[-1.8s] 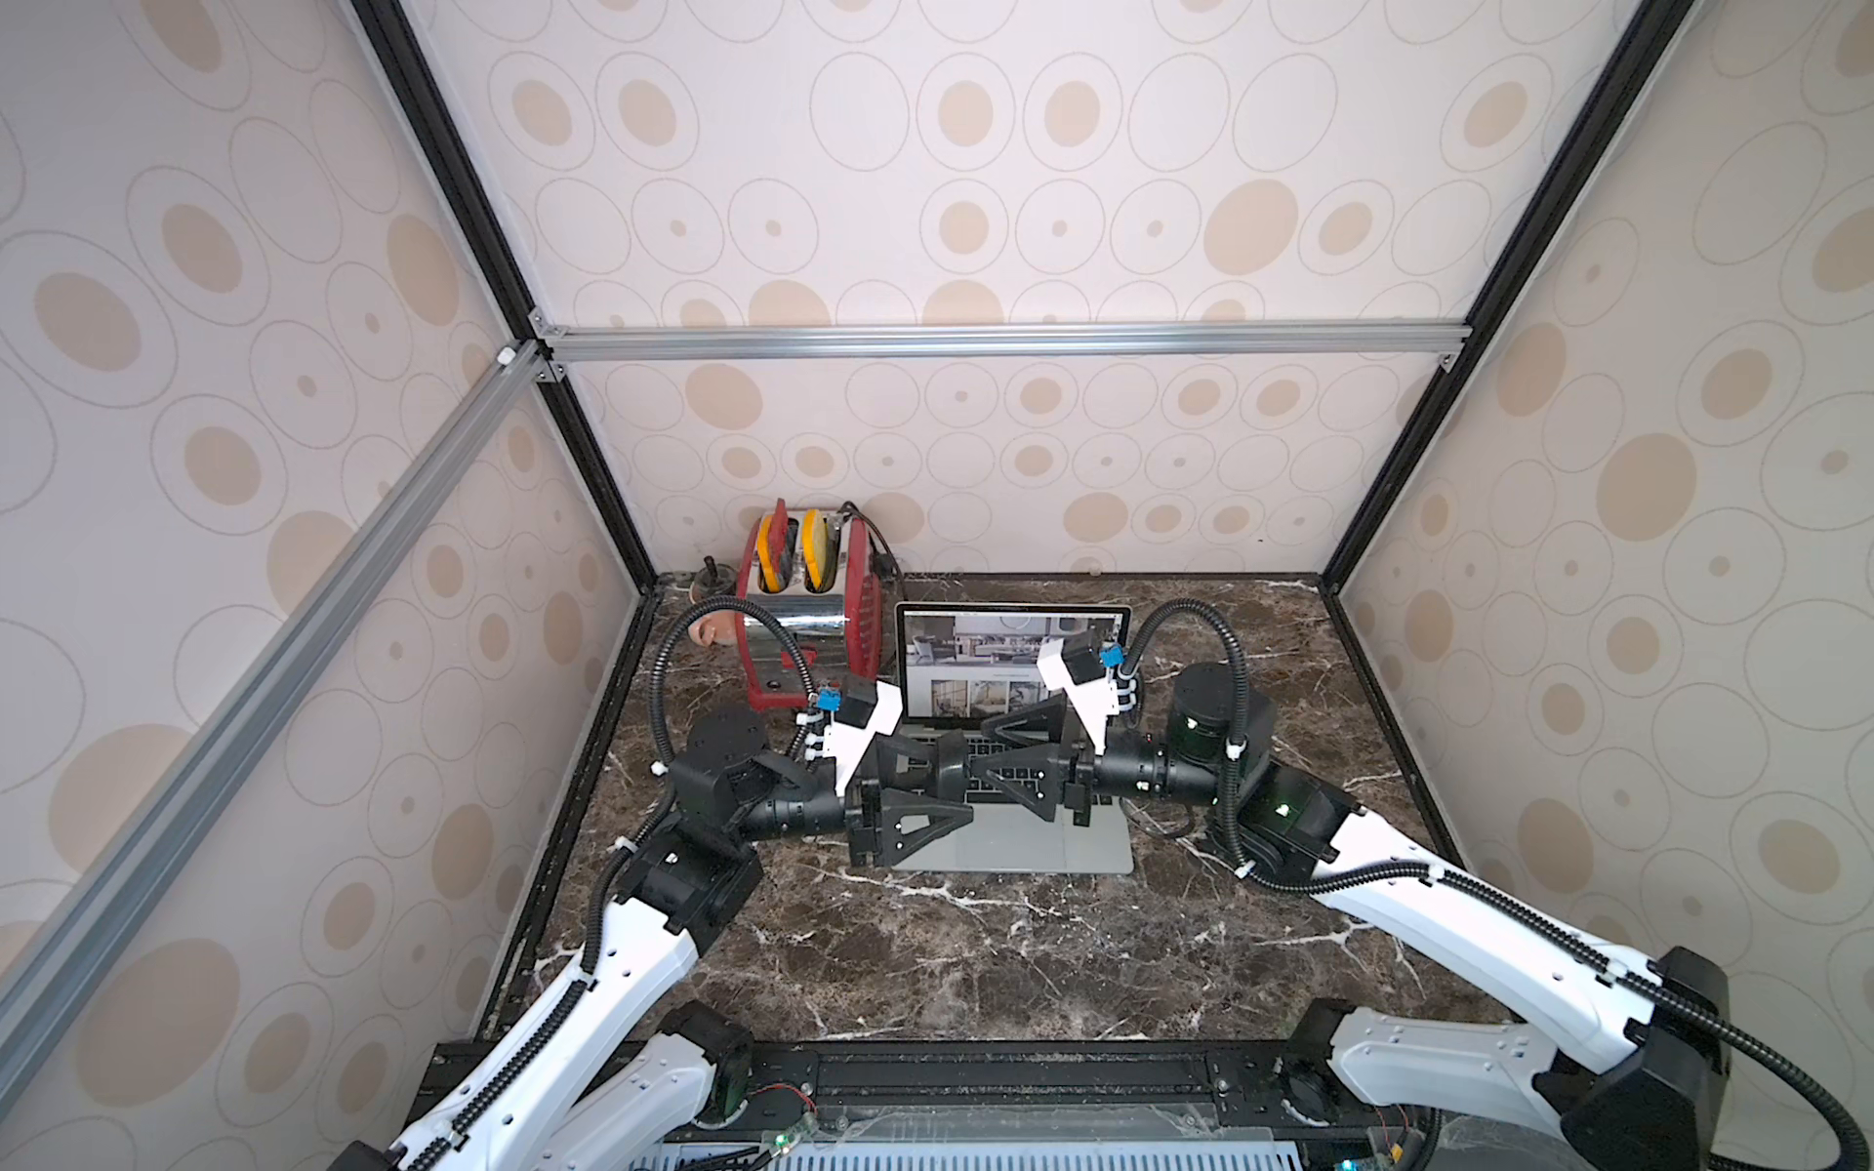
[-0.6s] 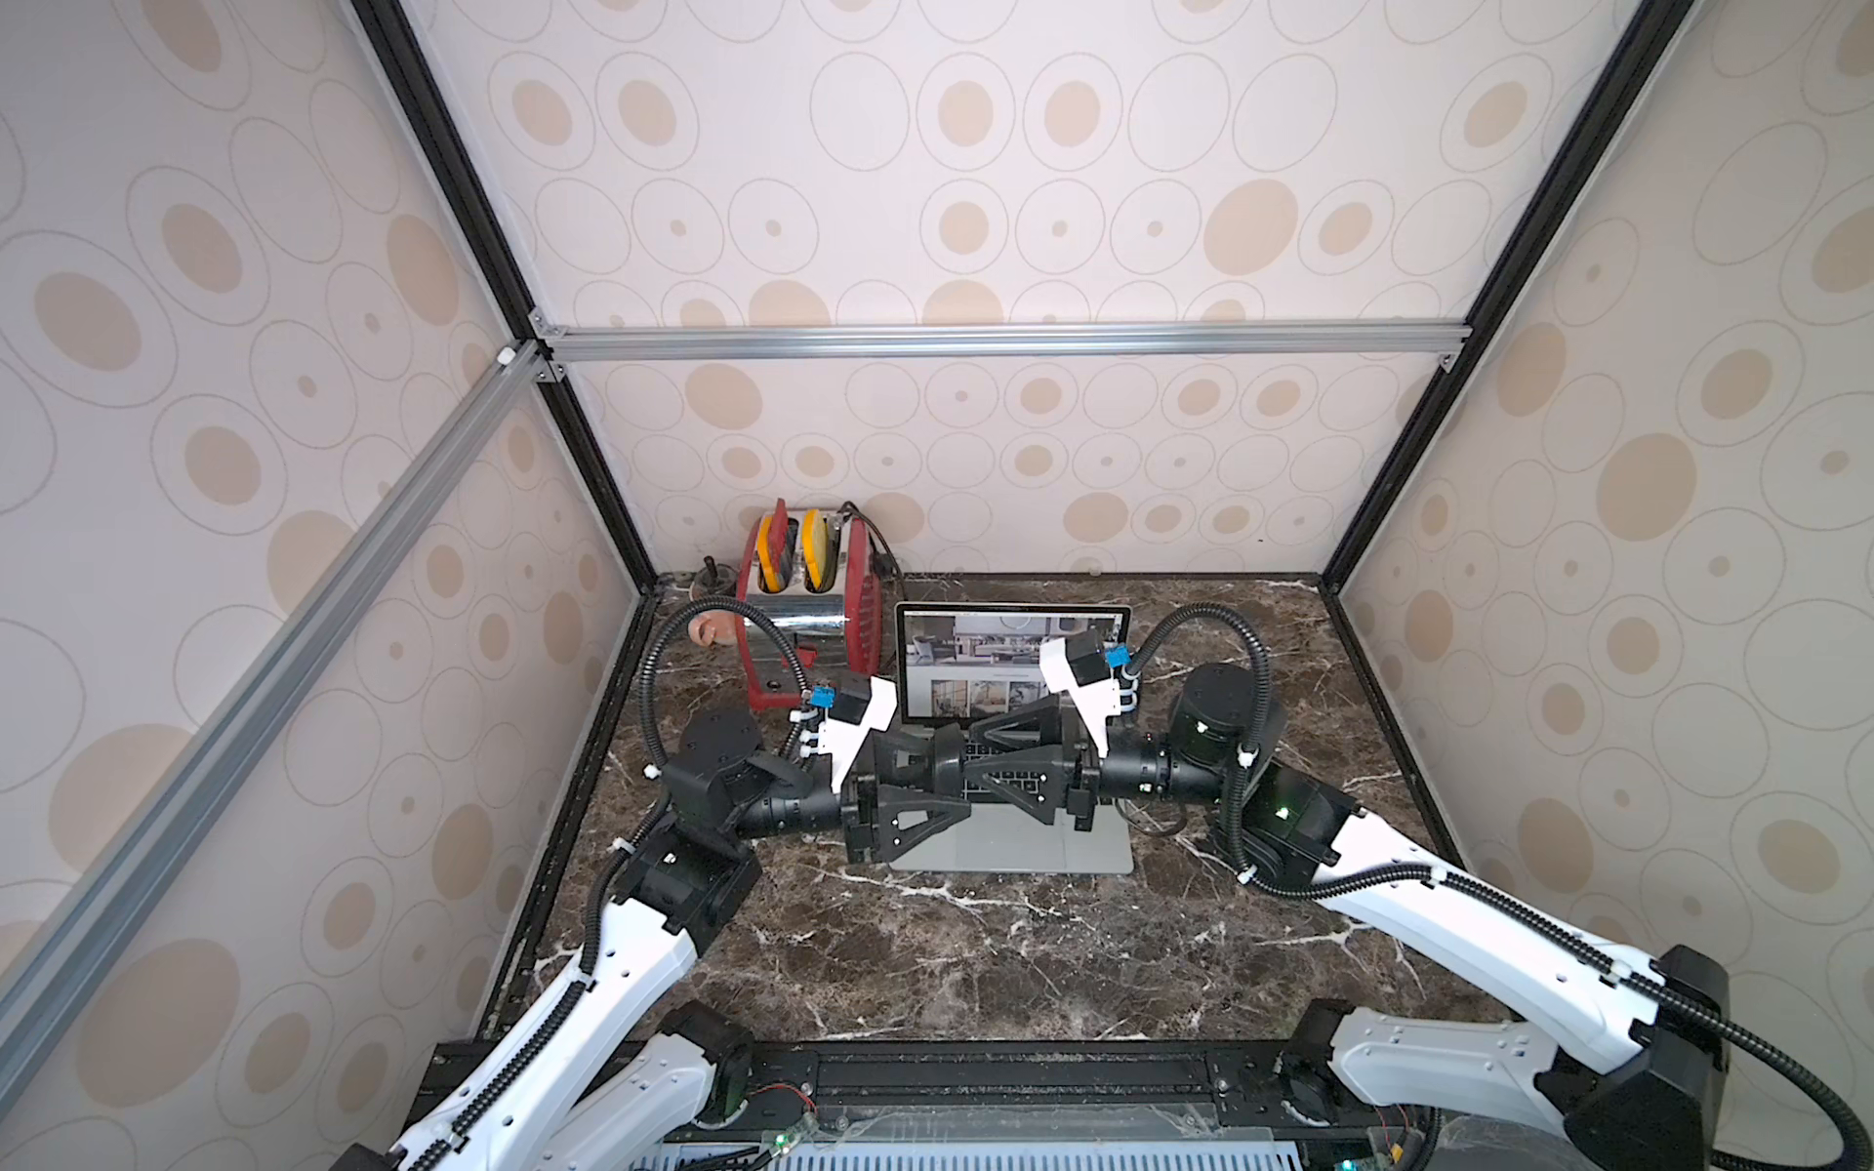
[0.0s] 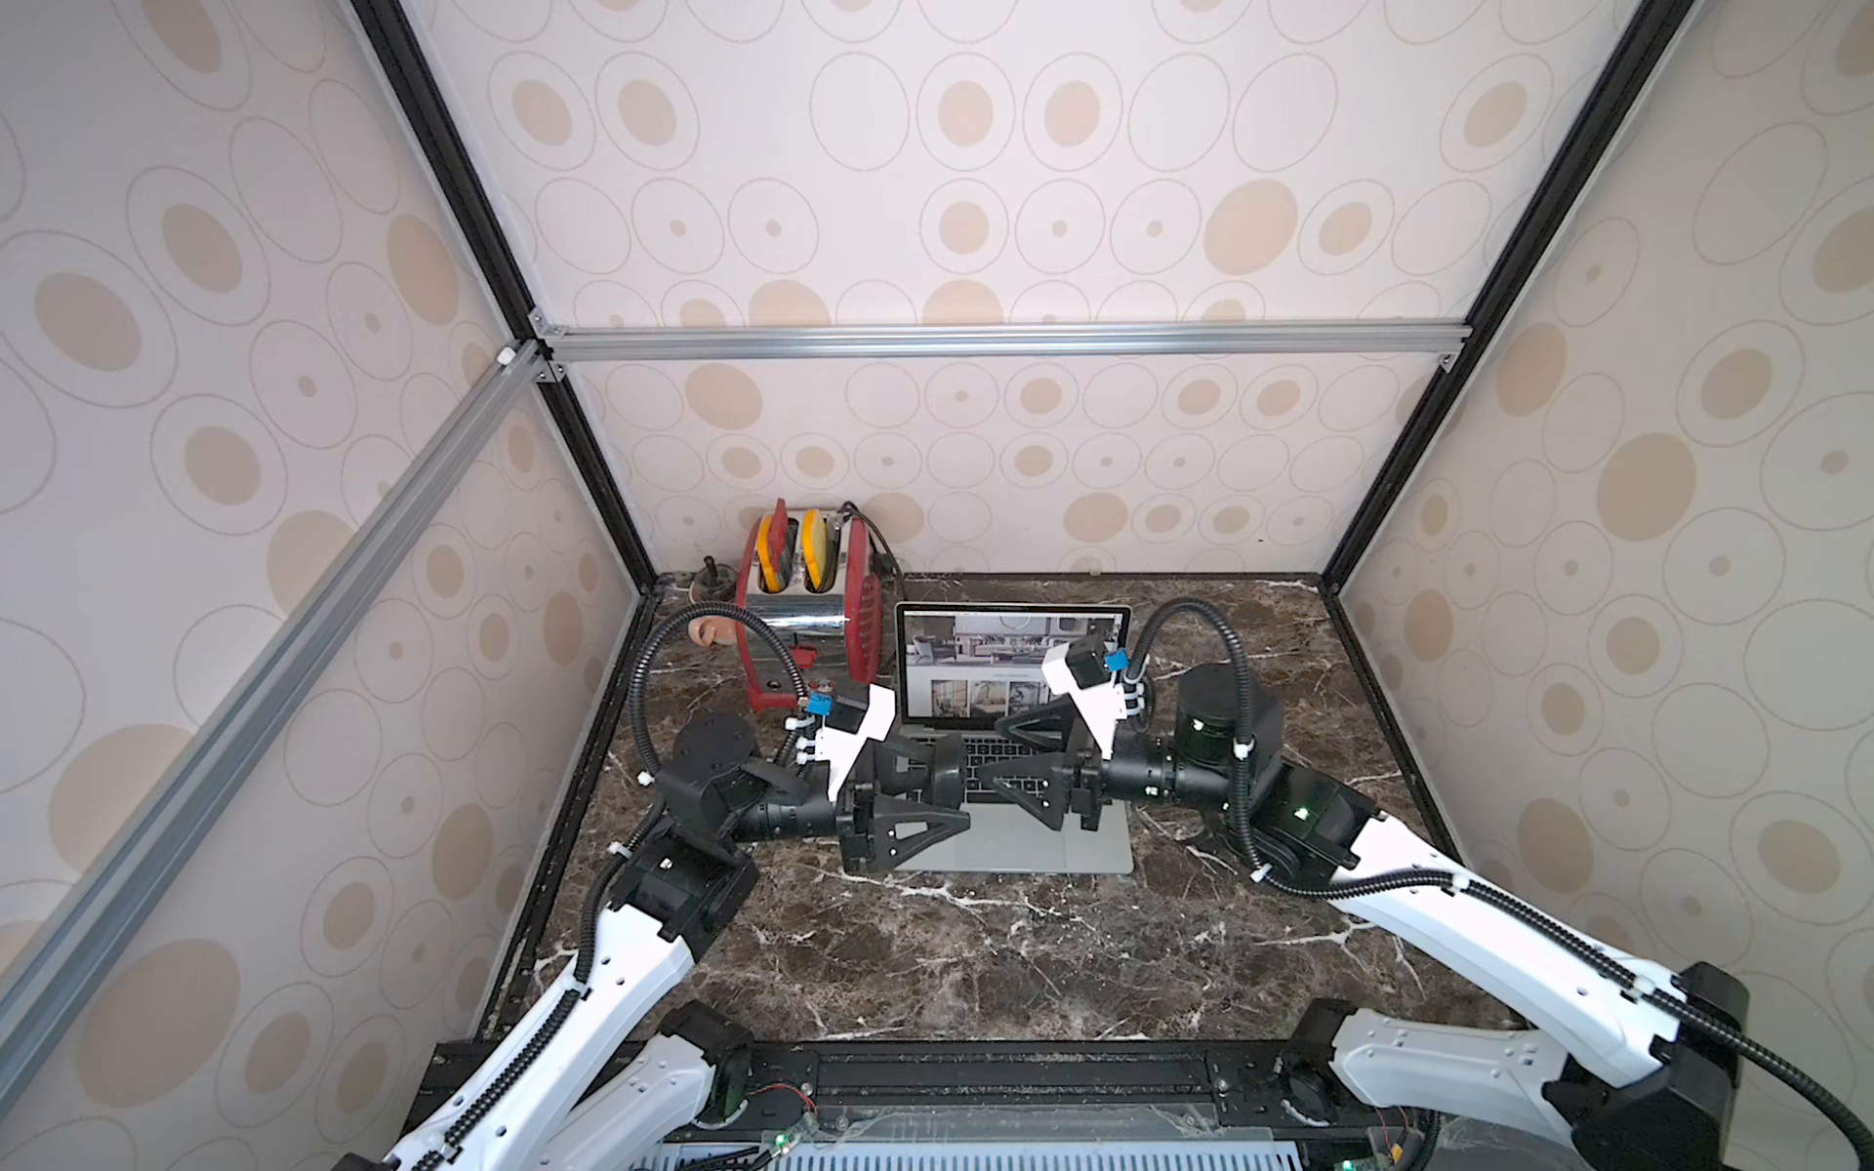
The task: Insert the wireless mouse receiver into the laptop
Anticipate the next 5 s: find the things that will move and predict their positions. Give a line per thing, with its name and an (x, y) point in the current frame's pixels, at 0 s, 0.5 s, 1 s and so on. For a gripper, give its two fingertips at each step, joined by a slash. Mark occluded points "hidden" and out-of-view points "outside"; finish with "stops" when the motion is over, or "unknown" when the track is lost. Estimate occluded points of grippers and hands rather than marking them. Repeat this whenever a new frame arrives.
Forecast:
black wireless mouse: (946, 773) (946, 778) (947, 776) (949, 773) (952, 790) (957, 798) (955, 794) (953, 789) (952, 787) (950, 790) (942, 811)
robot's left gripper: (960, 776)/(963, 822) (960, 785)/(961, 833) (960, 781)/(962, 830) (961, 776)/(963, 825) (953, 770)/(957, 848) (965, 778)/(960, 850) (967, 780)/(962, 843) (970, 779)/(962, 852) (968, 786)/(964, 838) (964, 784)/(962, 835) (958, 806)/(950, 866)
robot's right gripper: (981, 770)/(997, 734) (958, 788)/(954, 723) (947, 793)/(937, 750) (943, 793)/(933, 756) (952, 816)/(941, 781) (956, 822)/(943, 785) (952, 820)/(941, 780) (950, 826)/(938, 782) (949, 815)/(939, 771) (958, 825)/(946, 760) (992, 829)/(981, 761)

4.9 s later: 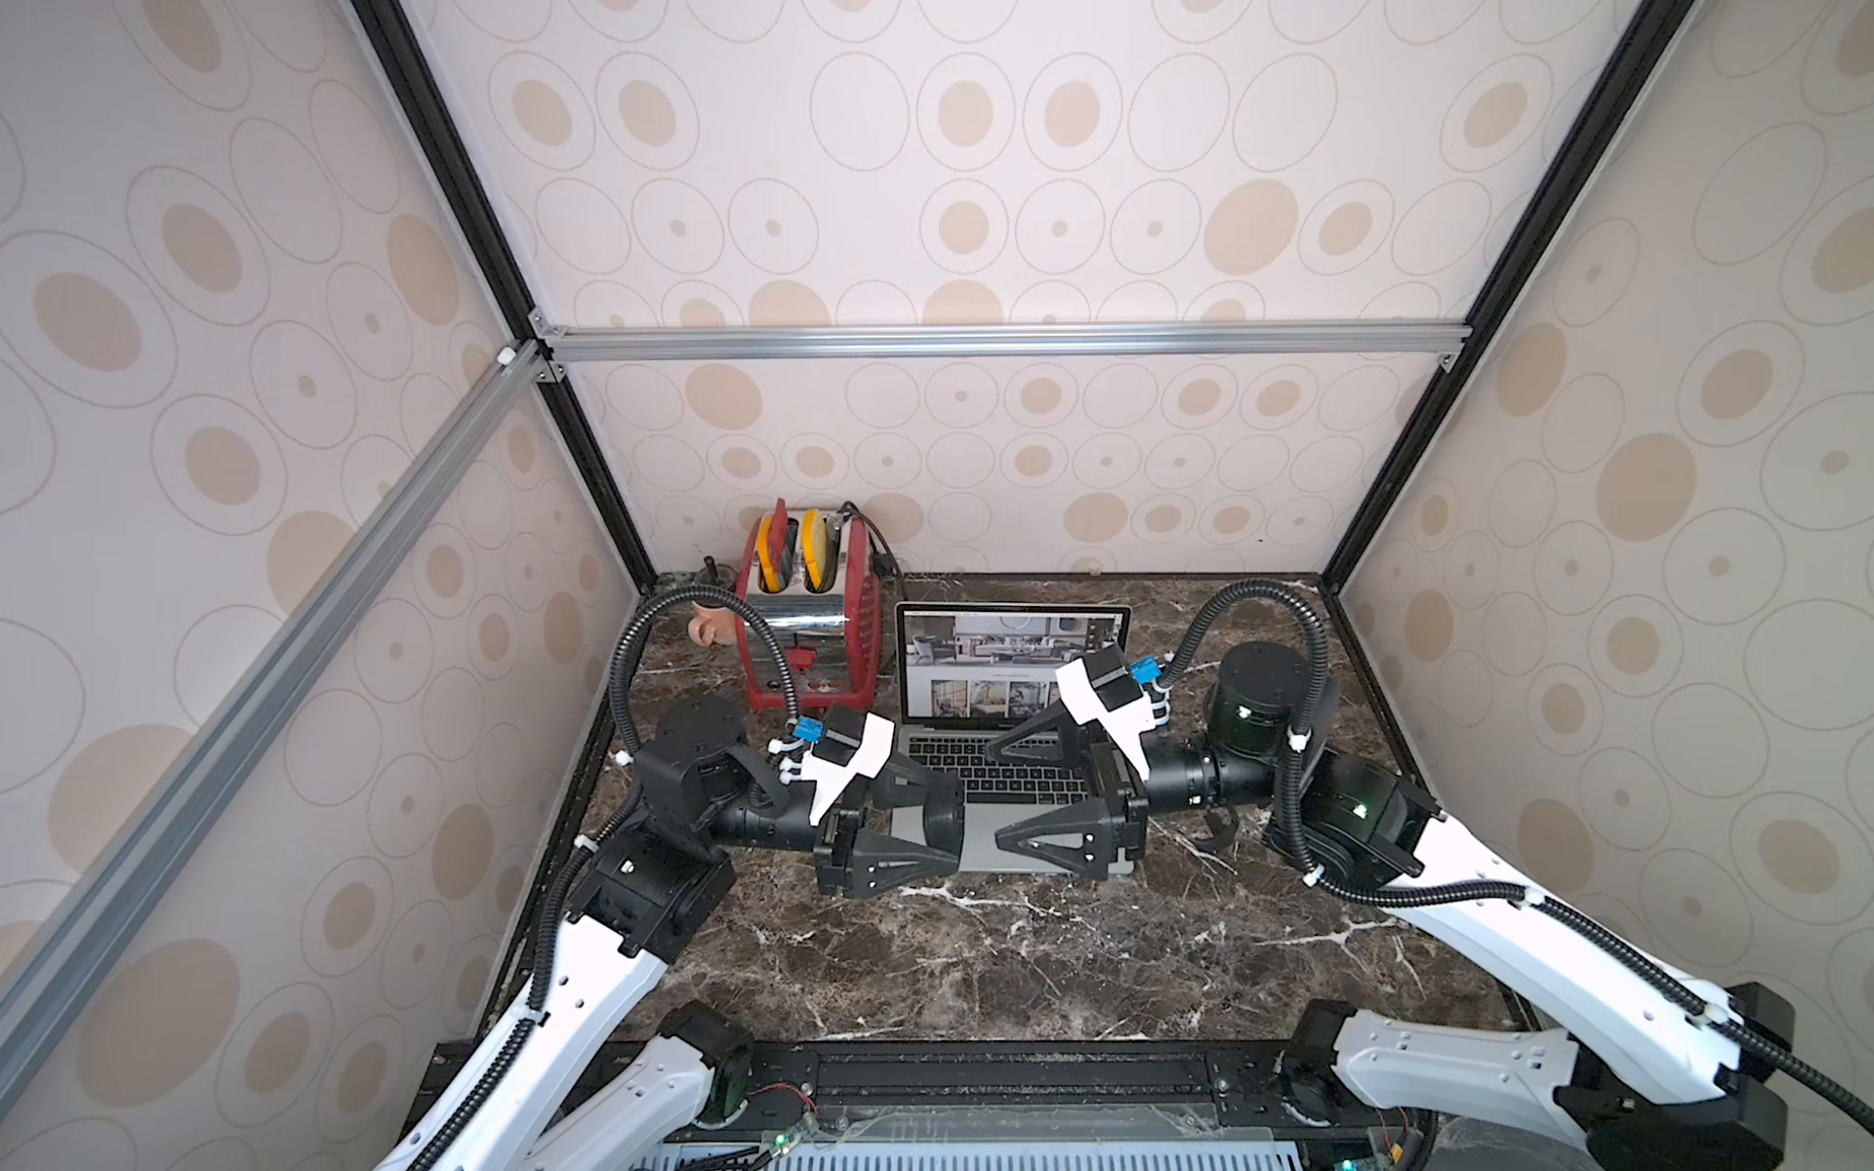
robot's right gripper: (998, 833)/(987, 762) (972, 824)/(964, 755) (966, 821)/(961, 751) (961, 818)/(958, 747) (965, 809)/(960, 736) (955, 809)/(949, 740) (953, 798)/(947, 742) (951, 792)/(949, 740) (955, 785)/(959, 735) (962, 772)/(973, 726) (983, 799)/(986, 733)

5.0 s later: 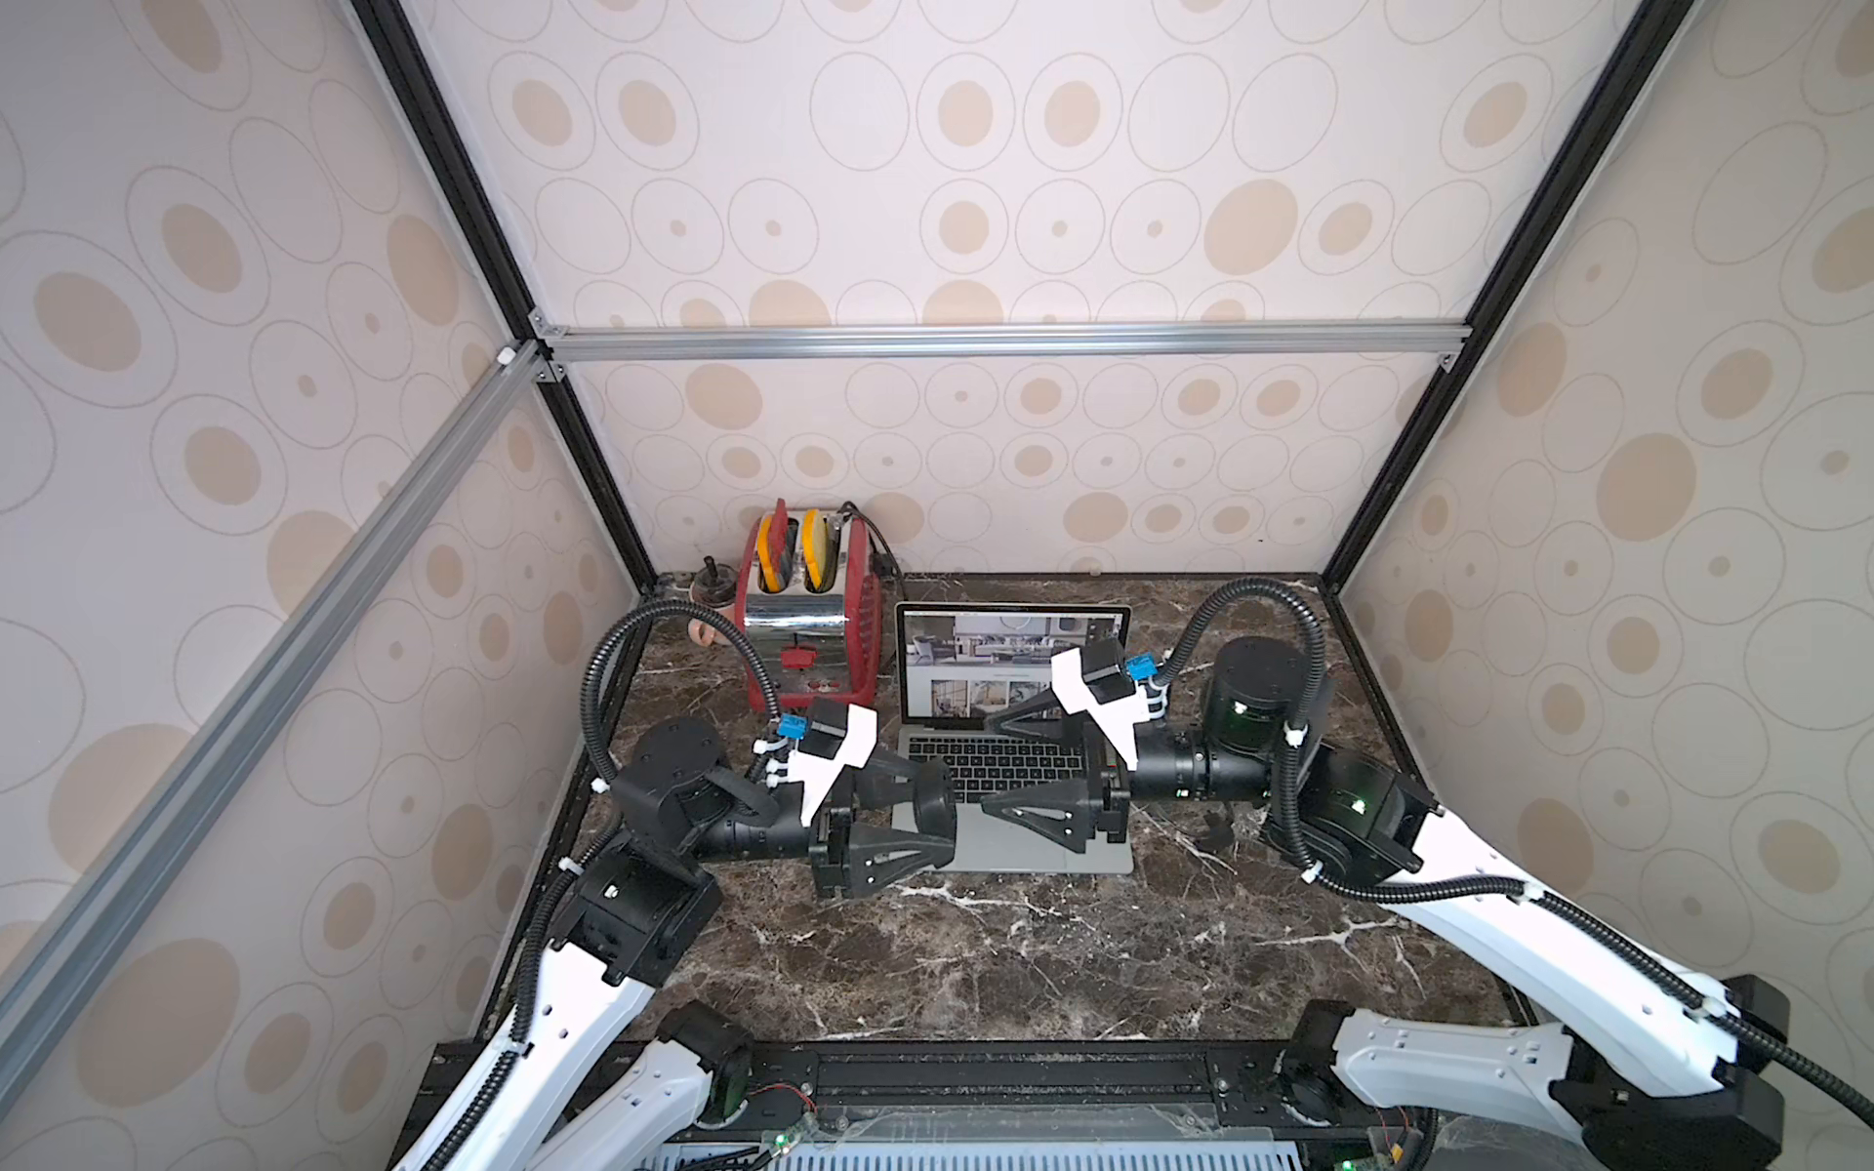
robot's right gripper: (983, 799)/(986, 733) (960, 808)/(960, 742) (960, 808)/(958, 743) (955, 801)/(954, 742) (953, 788)/(958, 736) (957, 779)/(969, 730) (969, 757)/(991, 713) (980, 802)/(983, 735) (959, 818)/(956, 752) (954, 814)/(953, 756) (952, 788)/(957, 754)

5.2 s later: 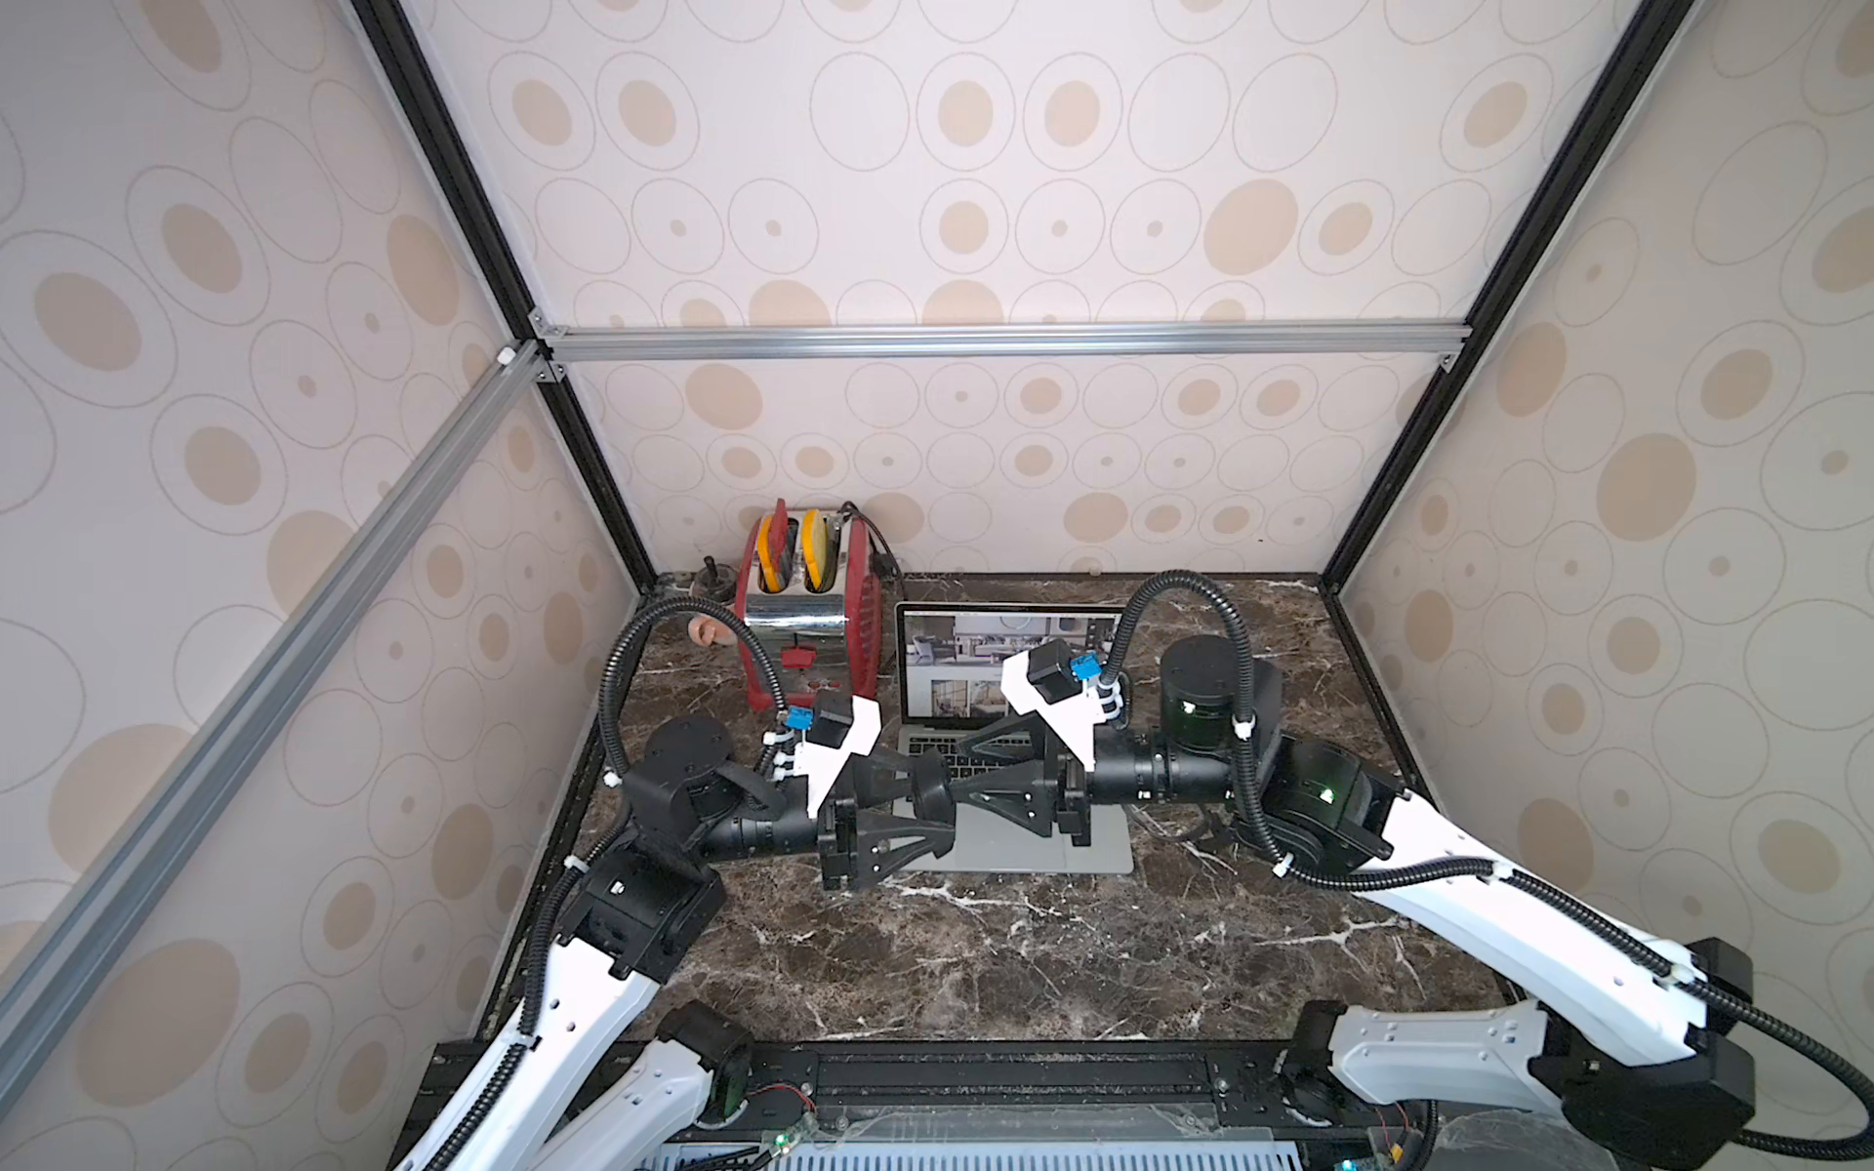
black wireless mouse: (934, 793) (934, 791) (934, 809) (922, 800) (870, 811) (848, 826) (846, 827) (846, 824) (847, 823) (851, 823) (888, 858)
robot's left gripper: (942, 787)/(949, 837) (941, 787)/(949, 835) (947, 809)/(946, 864) (934, 798)/(953, 835) (865, 825)/(900, 835) (838, 850)/(877, 845) stops
robot's right gripper: (952, 783)/(959, 750) (957, 780)/(965, 748) (978, 750)/(995, 717) (1048, 822)/(1071, 805) (1019, 940)/(1044, 926) (983, 967)/(1012, 946) (991, 982)/(1019, 961) (998, 977)/(1014, 965) (999, 976)/(1015, 965) (1001, 973)/(1013, 965) (1016, 944)/(1025, 939)

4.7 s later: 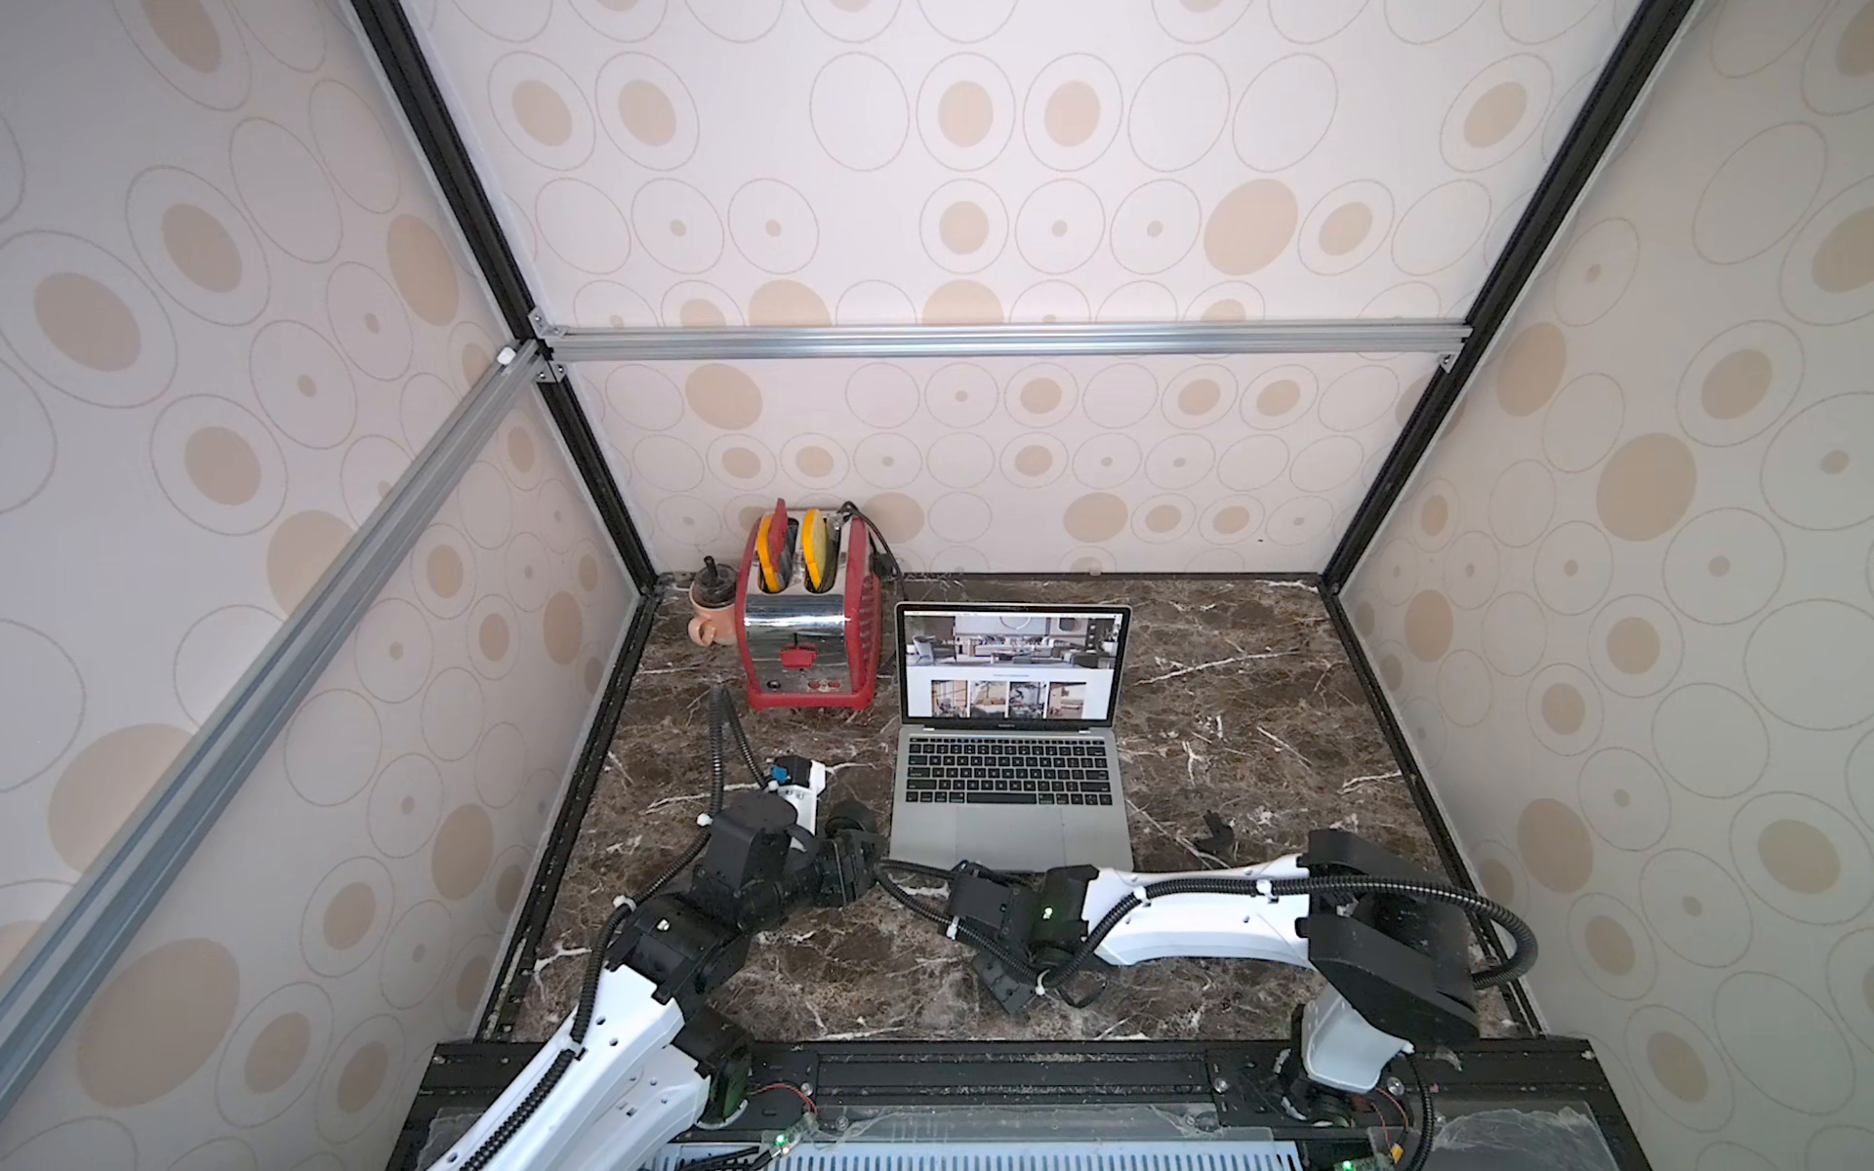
black wireless mouse: (852, 823) (905, 876) (962, 959) (983, 984) stops
open silver laptop: (1010, 741) (1010, 741) (1010, 741) (1010, 741) (1010, 741) (1010, 740) (1007, 732) (1005, 715) (1001, 693) (990, 715) (990, 717)
robot's left gripper: (842, 846)/(880, 843) (882, 867)/(919, 871) (951, 982)/(984, 1015) (977, 974)/(1006, 1015) (963, 909)/(1015, 974) (875, 821)/(943, 837) (840, 808)/(909, 809) (827, 803)/(896, 800) (826, 771)/(890, 762) (843, 779)/(903, 767) (839, 749)/(898, 741)
robot's right gripper: (1003, 971)/(1013, 964) (1043, 891)/(1050, 888) (1136, 843)/(1143, 841) (1150, 849)/(1157, 848) (1154, 857)/(1161, 857) (1152, 858)/(1158, 857) (1122, 870)/(1129, 869) (1068, 888)/(1074, 886) (1091, 827)/(1095, 823) (1078, 900)/(1082, 896) (1110, 795)/(1113, 790)

